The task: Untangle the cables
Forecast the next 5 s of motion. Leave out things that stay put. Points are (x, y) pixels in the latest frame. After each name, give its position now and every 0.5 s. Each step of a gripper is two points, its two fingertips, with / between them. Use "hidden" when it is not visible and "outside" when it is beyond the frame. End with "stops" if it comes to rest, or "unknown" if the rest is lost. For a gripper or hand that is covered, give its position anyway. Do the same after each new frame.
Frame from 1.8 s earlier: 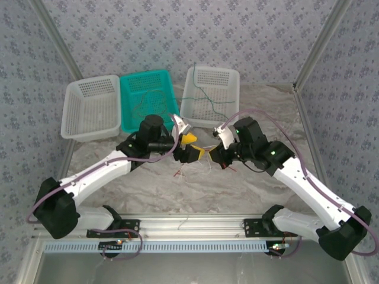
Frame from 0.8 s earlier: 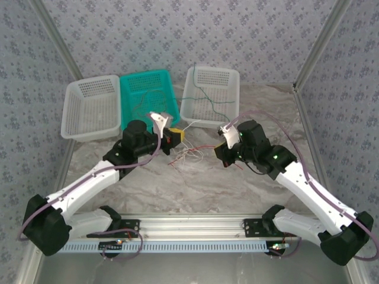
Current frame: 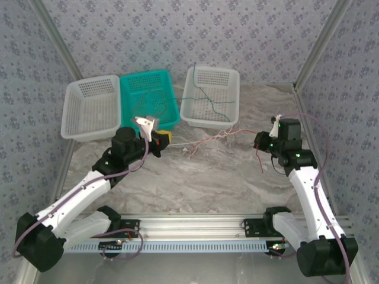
red cable: (232, 143) (231, 144) (216, 147) (220, 136) (222, 118) (182, 97) (157, 89) (154, 113) (154, 117) stops
white cable: (198, 141) (207, 141) (184, 166) (180, 168) (179, 172) stops
white cable: (210, 138) (211, 139) (185, 168) (181, 169) (181, 173) stops
white cable: (213, 138) (212, 139) (186, 169) (183, 171) (183, 176) stops
robot's left gripper: (170, 133)/(170, 134) (172, 137)/(181, 144) (189, 142)/(197, 151) (195, 149)/(200, 154) (158, 140)/(174, 151) (127, 151)/(148, 151) (124, 153)/(145, 153) (127, 152)/(148, 152) (150, 152)/(168, 154) (164, 165)/(176, 166) (163, 168)/(172, 170)
robot's right gripper: (257, 137)/(258, 138) (241, 138)/(242, 138) (223, 140)/(223, 140) (231, 134)/(231, 134) (236, 111)/(237, 111) (187, 82)/(187, 82) (157, 80)/(166, 79) (157, 87)/(169, 85) (208, 121)/(224, 118) (213, 146)/(228, 145) (211, 147)/(227, 147)

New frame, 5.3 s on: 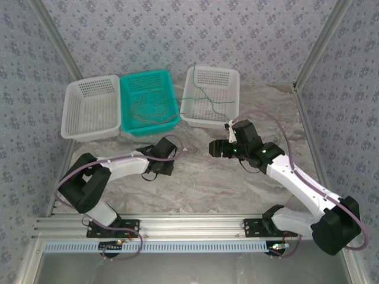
white cable: (179, 172) (178, 166) (176, 155) (172, 152) (170, 149) (161, 142) (143, 121) (129, 99) (86, 92) (91, 110) (91, 110)
white cable: (181, 173) (181, 166) (180, 153) (177, 150) (201, 148) (228, 146) (238, 147) (238, 147) (238, 147) (237, 146) (231, 138)
white cable: (183, 176) (182, 168) (181, 155) (178, 152) (202, 150) (229, 148) (237, 149) (237, 149) (237, 149) (236, 148) (231, 141)
robot's left gripper: (166, 167)/(168, 168) (169, 160)/(170, 160) (171, 150)/(172, 150) (169, 147)/(169, 147) (156, 143)/(156, 143) (152, 143)/(153, 143) (130, 122)/(130, 122) (109, 80)/(110, 80) (76, 78)/(76, 77) (82, 92)/(94, 86) (136, 91)/(149, 93)
robot's right gripper: (211, 147)/(227, 147) (203, 150)/(217, 149) (181, 163)/(197, 161) (180, 155)/(184, 154) (211, 147)/(211, 147) (235, 149)/(235, 149) (244, 153)/(245, 154) (244, 153)/(244, 154) (243, 153)/(243, 154) (242, 152)/(243, 152) (237, 139)/(237, 139)

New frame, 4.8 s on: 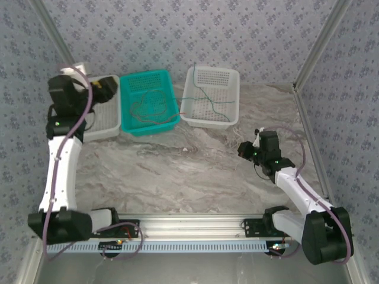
white cable: (236, 144) (225, 128) (214, 122) (207, 121) (204, 131) (202, 132) (201, 133) (193, 128) (176, 127) (178, 126) (135, 94)
white cable: (235, 147) (226, 132) (216, 125) (210, 124) (208, 131) (207, 132) (207, 133) (214, 129) (239, 144) (227, 150) (225, 153)
robot's left gripper: (101, 83)/(113, 79) (177, 122)/(186, 131) (200, 132)/(207, 143) (212, 132)/(212, 132) (202, 126)/(203, 126) (203, 128)/(203, 128) (203, 128)/(203, 128) (188, 121)/(188, 121) (169, 120)/(170, 120) (170, 120)/(170, 120) (127, 77)/(128, 78)
robot's right gripper: (239, 147)/(240, 147) (229, 133)/(229, 133) (217, 127)/(218, 127) (215, 128)/(215, 128) (225, 135)/(237, 137) (216, 149)/(221, 150) (209, 139)/(220, 140) (230, 133)/(230, 133) (248, 147)/(249, 147) (227, 154)/(227, 154) (223, 158)/(224, 158)

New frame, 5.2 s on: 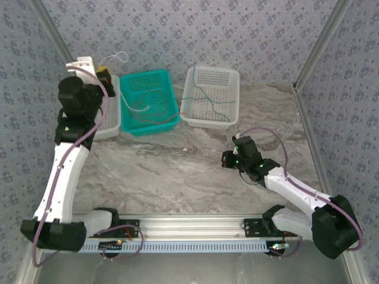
white cable: (121, 83) (88, 93) (93, 109) stops
white cable: (224, 154) (224, 154) (224, 153) (219, 140) (212, 132) (210, 129) (207, 125) (172, 119) (167, 115) (153, 93) (119, 70)
robot's left gripper: (104, 69)/(104, 69) (69, 87)/(76, 83) (85, 90)/(96, 83) (163, 108)/(174, 112) (202, 128)/(209, 140) (211, 129)/(213, 133) (205, 129)/(205, 129) (155, 111)/(155, 111) (161, 112)/(161, 112) (140, 73)/(140, 73) (92, 58)/(93, 58)
robot's right gripper: (223, 157)/(224, 157) (224, 156)/(224, 156) (224, 155)/(224, 155) (225, 139)/(225, 139) (221, 131)/(221, 131) (219, 128)/(219, 128) (228, 128)/(229, 128) (253, 137)/(253, 138) (244, 134)/(249, 136) (236, 131)/(250, 135) (235, 130)/(251, 135)

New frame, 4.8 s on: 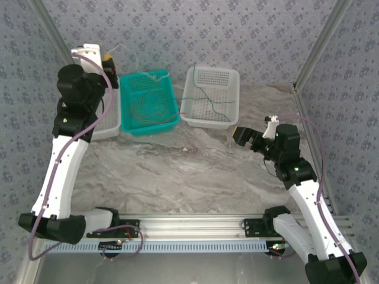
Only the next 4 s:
white cable: (136, 63) (85, 85) (95, 109) stops
robot's left gripper: (108, 57)/(108, 57) (77, 68)/(78, 68) (77, 84)/(85, 79) (80, 89)/(92, 81) (131, 118)/(146, 117) (139, 136)/(161, 139) (127, 134)/(151, 136) (93, 148)/(116, 142) (97, 148)/(117, 142)
robot's right gripper: (235, 130)/(251, 136) (235, 131)/(251, 136) (236, 132)/(252, 138) (240, 131)/(258, 137) (262, 131)/(282, 141) (263, 135)/(284, 141) (257, 138)/(277, 141) (253, 136)/(273, 137) (253, 136)/(273, 137)

